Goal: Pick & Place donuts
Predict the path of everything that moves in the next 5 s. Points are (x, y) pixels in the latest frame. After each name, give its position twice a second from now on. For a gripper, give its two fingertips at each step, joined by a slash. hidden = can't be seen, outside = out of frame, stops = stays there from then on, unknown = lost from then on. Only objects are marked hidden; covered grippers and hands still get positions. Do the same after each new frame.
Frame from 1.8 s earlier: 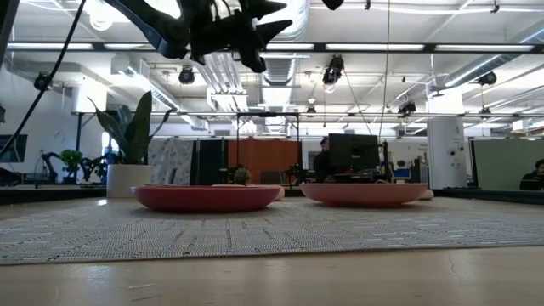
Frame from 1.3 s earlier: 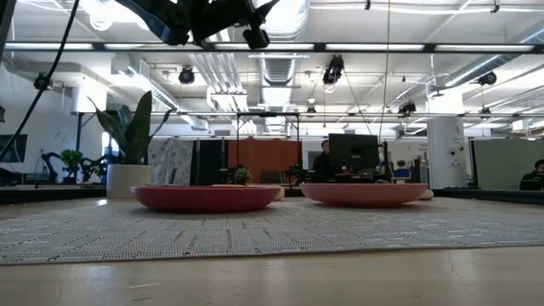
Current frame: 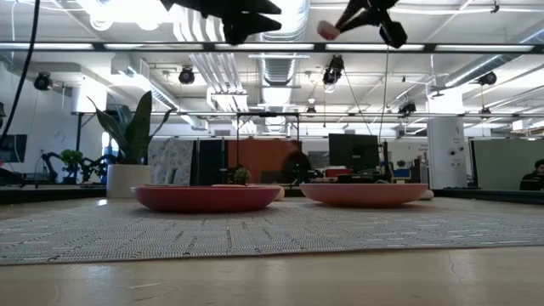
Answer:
robot's left gripper: (279, 27)/(280, 15) outside outside outside outside outside outside outside outside outside (304, 75)/(304, 74)
robot's right gripper: (333, 32)/(333, 32) outside outside outside outside outside outside outside outside outside outside

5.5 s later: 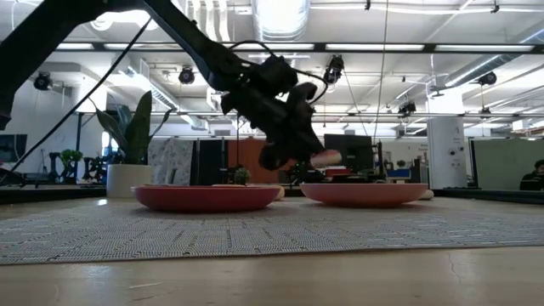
white frosted donut: (422, 195) (422, 195) (422, 195) (422, 195) (422, 195) (422, 195) (423, 195) (408, 173) (364, 121) (329, 75) (327, 57)
robot's left gripper: (320, 162)/(323, 157) (316, 175)/(322, 166) (296, 102)/(301, 96) (253, 29)/(257, 18) (230, 48)/(234, 38) (229, 50)/(234, 41) (229, 51)/(234, 42) (229, 51)/(234, 42) (253, 67)/(258, 56) (292, 75)/(291, 62) (315, 51)/(310, 41)
robot's right gripper: outside outside outside/(377, 7) (341, 116)/(350, 124) (401, 170)/(411, 171) (406, 189)/(414, 188) (414, 199)/(422, 197) (394, 189)/(395, 189) (344, 113)/(344, 113) (325, 64)/(325, 65) (322, 32)/(322, 33)

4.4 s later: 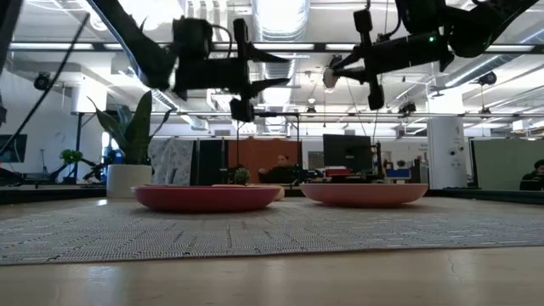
white frosted donut: (330, 78) (327, 61) (325, 43) (324, 32) (324, 34) (325, 46) (331, 70) (329, 140) (334, 168) (341, 182) (334, 184)
robot's left gripper: (288, 76)/(288, 62) (312, 60)/(307, 50) (320, 47)/(314, 37) (324, 45)/(319, 35) (325, 42)/(320, 33) (323, 38)/(322, 37) (327, 60)/(326, 60) (324, 155)/(324, 154) (324, 171)/(326, 168) (330, 175)/(334, 171) (319, 167)/(324, 164)
robot's right gripper: (326, 72)/(326, 73) (322, 35)/(322, 35) (323, 27)/(323, 27) (323, 26)/(323, 26) (322, 30)/(322, 31) (322, 34)/(322, 35) (341, 49)/(346, 65) (349, 43)/(359, 59) stops

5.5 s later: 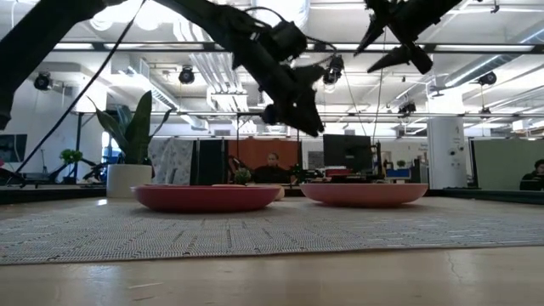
yellow donut: hidden hidden hidden hidden hidden hidden (363, 159) (335, 93) (307, 28) (302, 11) (303, 7)
robot's left gripper: (315, 133)/(319, 129) (290, 69)/(294, 65) (256, 65)/(260, 60) (243, 62)/(247, 57) (243, 62)/(247, 56) (242, 63)/(246, 57) (243, 63)/(247, 58) (272, 48)/(275, 43) (287, 43)/(283, 29) (297, 27)/(292, 14) (296, 27)/(291, 15)
robot's right gripper: (354, 58)/(366, 72) (374, 139)/(390, 143) (381, 175)/(391, 174) (389, 187)/(398, 184) (383, 190)/(392, 188) (386, 201)/(393, 200) (343, 142)/(343, 142) (318, 46)/(318, 46) (307, 16)/(307, 16) (306, 2)/(306, 2) outside

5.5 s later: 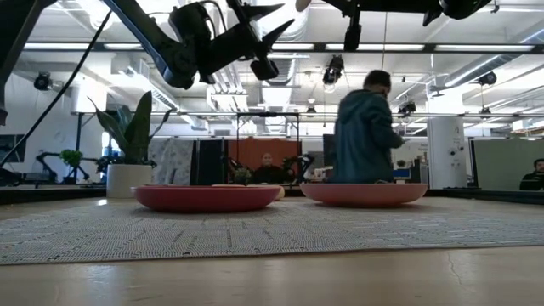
yellow donut: (303, 2) (303, 2) (303, 2) (302, 1) (304, 12) (315, 66) (359, 129) (375, 173) (362, 188) (360, 178) (359, 187)
robot's left gripper: (293, 17)/(287, 5) (301, 13)/(295, 0) (303, 11)/outside (305, 1)/outside outside (314, 64)/(314, 64) (355, 128)/(355, 127) (369, 172)/(372, 167) (353, 190)/(357, 188) (352, 175)/(356, 173) (350, 185)/(356, 182)
robot's right gripper: outside outside outside outside outside (339, 26)/(344, 40) (351, 27)/(357, 43) (357, 22)/(363, 39) (362, 16)/(368, 33) stops

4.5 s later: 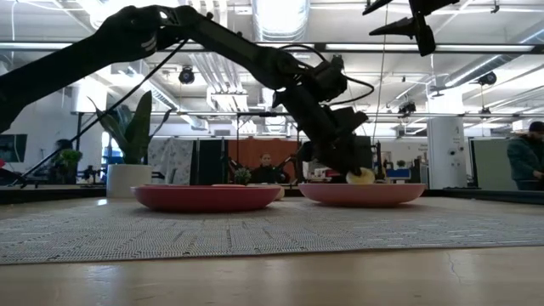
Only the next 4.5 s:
yellow donut: (360, 178) (359, 187) stops
robot's left gripper: (352, 175)/(356, 173) (350, 185)/(356, 182) (346, 173)/(354, 170) (299, 139)/(306, 136) (235, 121)/(241, 118) (188, 118)/(196, 113) (173, 115)/(180, 109) stops
robot's right gripper: (362, 17)/(368, 33) (362, 18)/(368, 34) (363, 20)/(369, 37) (362, 32)/(369, 47) (331, 80)/(340, 93) (285, 128)/(295, 137) (260, 141)/(268, 147) (260, 134)/(268, 138) (262, 129)/(269, 133) (268, 131)/(274, 135)

